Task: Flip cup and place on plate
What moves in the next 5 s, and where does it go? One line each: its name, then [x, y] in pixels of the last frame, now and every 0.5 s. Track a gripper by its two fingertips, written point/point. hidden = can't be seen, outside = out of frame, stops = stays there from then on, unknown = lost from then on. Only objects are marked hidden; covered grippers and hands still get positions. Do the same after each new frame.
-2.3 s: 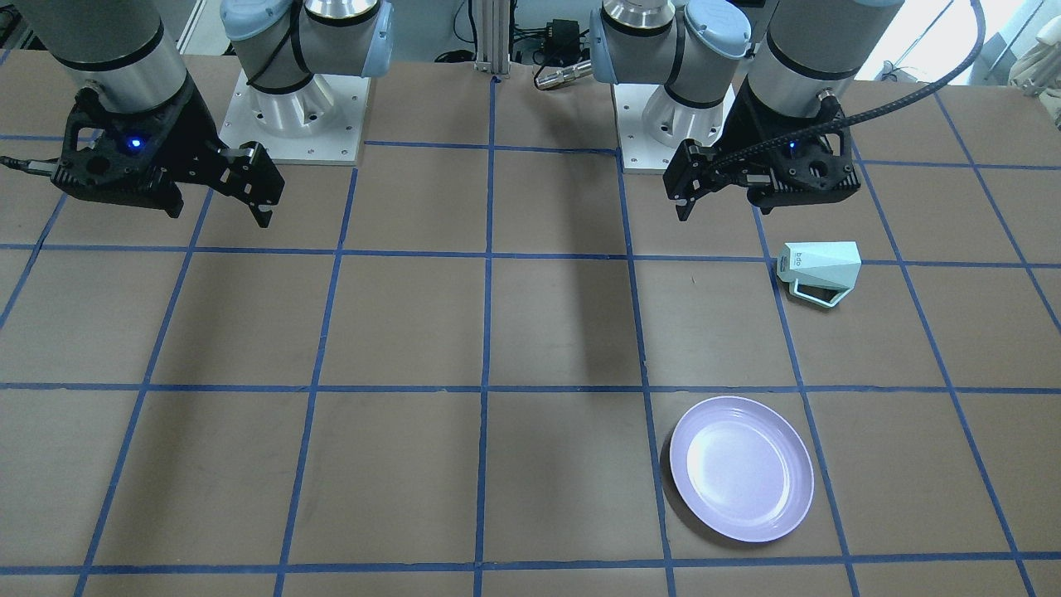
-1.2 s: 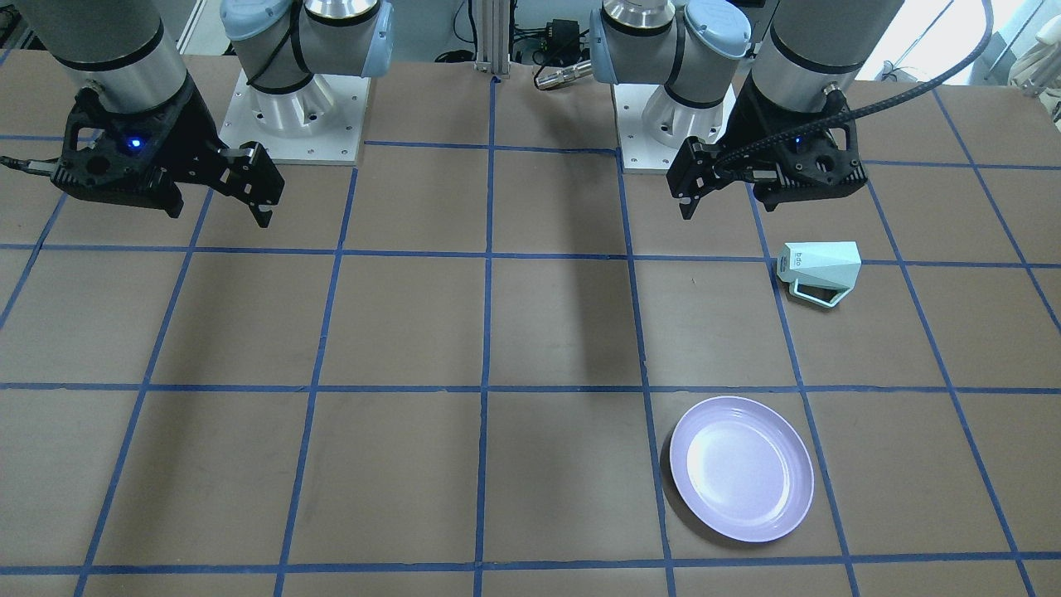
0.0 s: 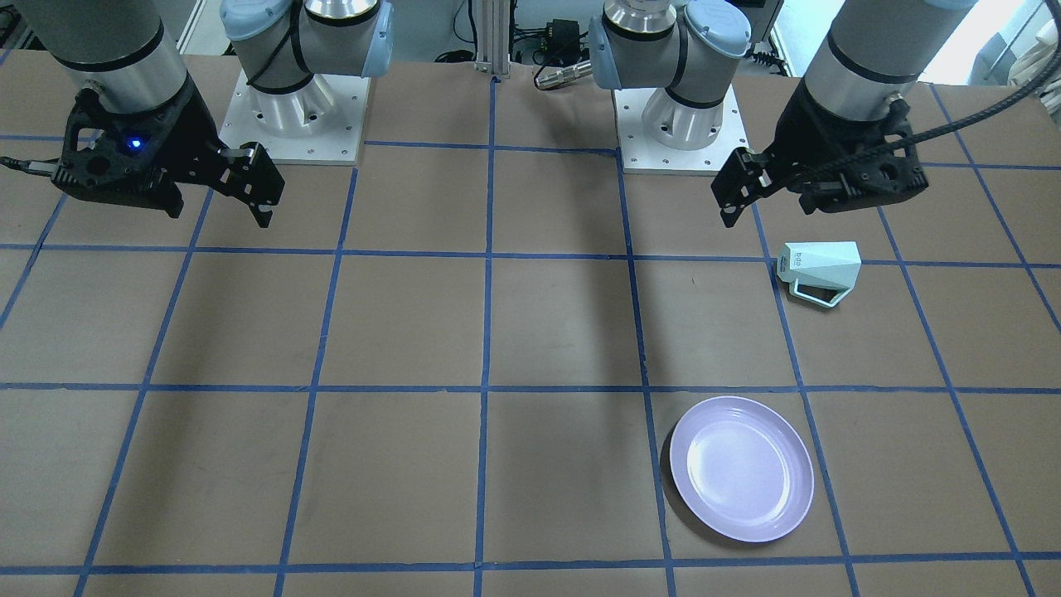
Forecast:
robot's left gripper: [800, 211]/[728, 223] [871, 215]/[804, 230] [929, 224]/[870, 233] [976, 226]/[924, 223] [968, 234]/[928, 221] [940, 248]/[909, 231] [894, 262]/[870, 243] [866, 265]/[847, 246] [850, 259]/[834, 242] [832, 257]/[818, 240] [821, 254]/[814, 246]

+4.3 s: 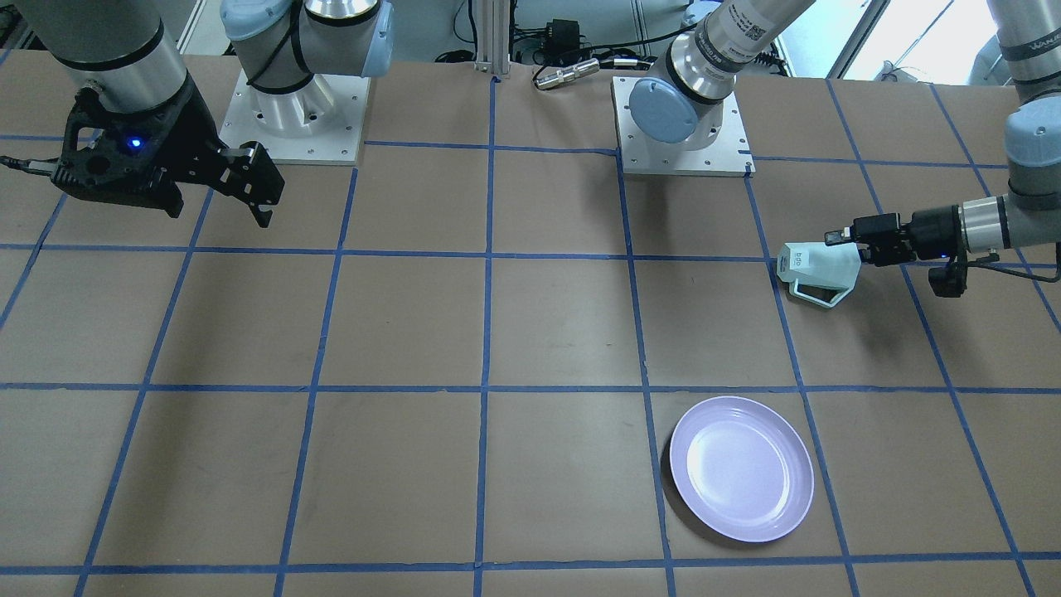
mint green faceted cup: [819, 270] [819, 270] [821, 270] [849, 273] [875, 282] [884, 328] [879, 377] [833, 432] [798, 453] [770, 470] [764, 472]
robot's left gripper: [840, 258]/[825, 240] [828, 256]/[816, 241] [824, 252]/[819, 248] [856, 256]/[855, 256] [876, 265]/[875, 265] [891, 295]/[889, 295] [860, 358]/[857, 358] [805, 407]/[802, 407] [765, 426]/[762, 425] [751, 441]/[748, 440] [746, 447]/[741, 445]

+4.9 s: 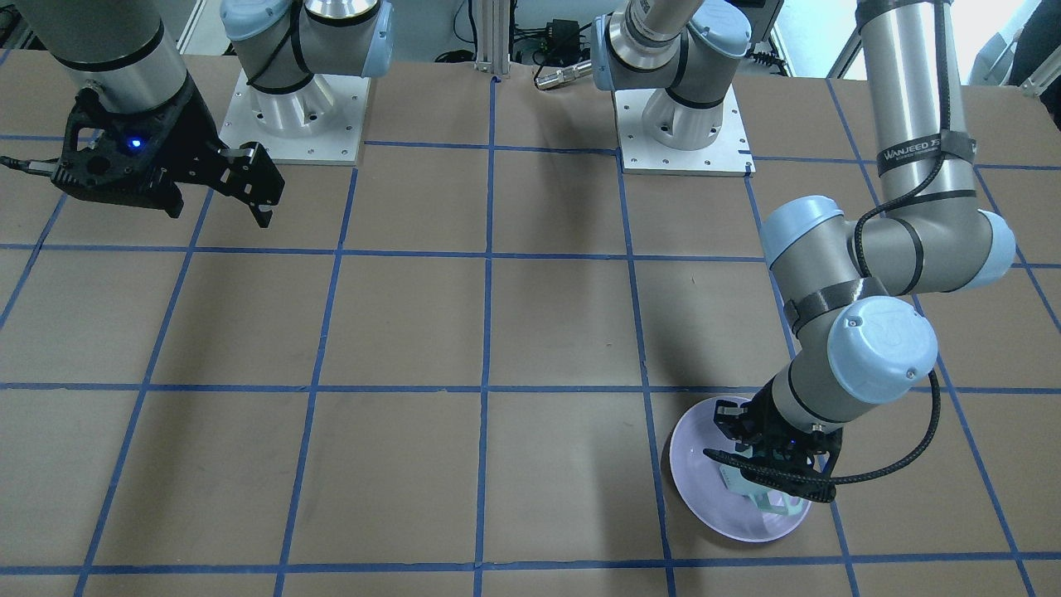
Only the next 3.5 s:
robot's left gripper: [746, 447]/[742, 445] [763, 447]/[726, 436] [794, 431]/[724, 413] [797, 391]/[723, 385] [792, 329]/[716, 325] [801, 281]/[723, 284] [770, 264]/[692, 267] [767, 251]/[689, 252]

